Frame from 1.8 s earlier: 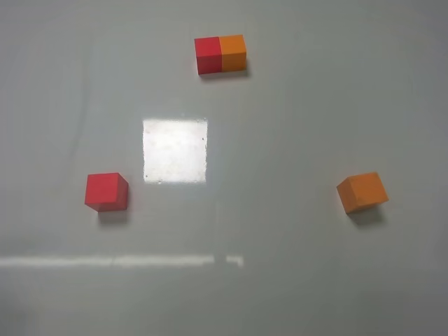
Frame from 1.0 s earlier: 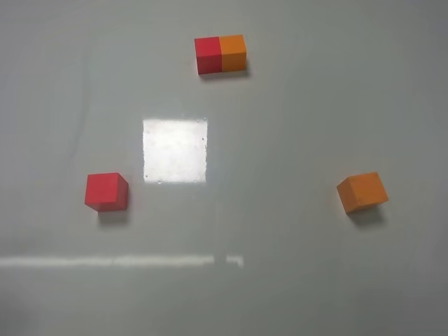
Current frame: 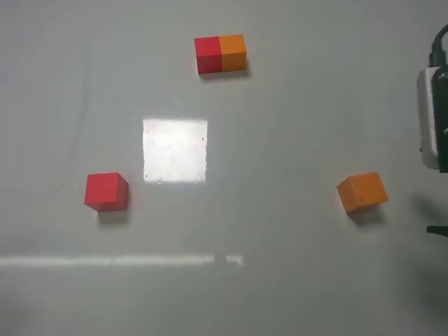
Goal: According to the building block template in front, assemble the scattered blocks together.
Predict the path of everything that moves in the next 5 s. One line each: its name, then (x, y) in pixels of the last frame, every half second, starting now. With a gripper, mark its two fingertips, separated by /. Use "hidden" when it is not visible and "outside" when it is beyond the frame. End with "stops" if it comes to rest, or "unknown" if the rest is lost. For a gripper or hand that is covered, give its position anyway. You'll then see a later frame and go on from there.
orange cube: (362, 192) (362, 192) (361, 192) (356, 190) (319, 160) (235, 162) hidden hidden hidden hidden hidden
right gripper: (427, 230)/(421, 151) (370, 224)/(361, 159) (362, 216)/(354, 172) (351, 210)/(346, 177) (313, 185)/(314, 148) (236, 185)/(236, 150) (187, 197)/(189, 163) (161, 207)/(164, 173) (159, 210)/(163, 175) (153, 214)/(158, 177) (147, 223)/(154, 167)

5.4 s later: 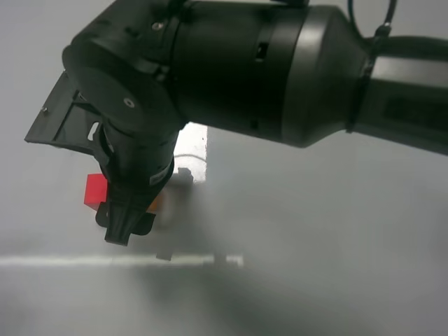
right gripper: (143, 230)/(151, 158) (225, 165)/(223, 108) (274, 126)/(265, 78) outside outside outside outside outside outside outside outside
left gripper: outside outside outside outside outside outside outside outside outside (46, 174)/(32, 116) (105, 217)/(99, 151)

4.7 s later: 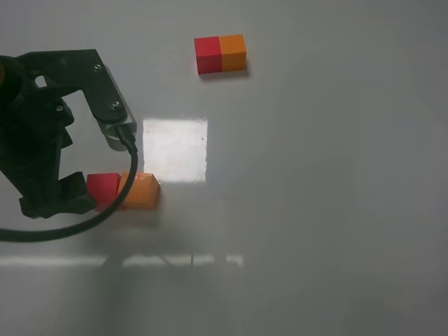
orange cube: (138, 191) (138, 191) (138, 191) (139, 194) (141, 193) (175, 184) (216, 157) (240, 154) (252, 153) stops
left gripper: (93, 205)/(71, 142) (113, 226)/(120, 158) (114, 228)/(127, 166) (122, 211)/(128, 176) (125, 211)/(130, 177) (159, 202)/(162, 167) (201, 175)/(201, 143) (226, 171)/(225, 140) (240, 174)/(240, 134) (242, 187)/(242, 126) (212, 171)/(206, 100)

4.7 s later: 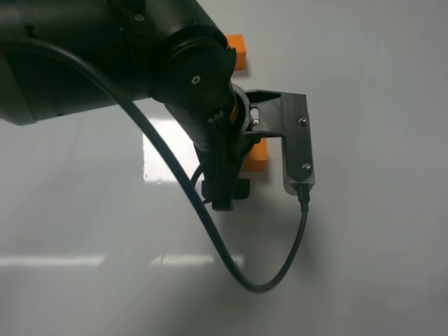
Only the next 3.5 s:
left gripper: (242, 194)/(242, 121) (188, 153)/(178, 84) (133, 111)/(113, 46) (78, 70)/(49, 8) outside outside outside outside

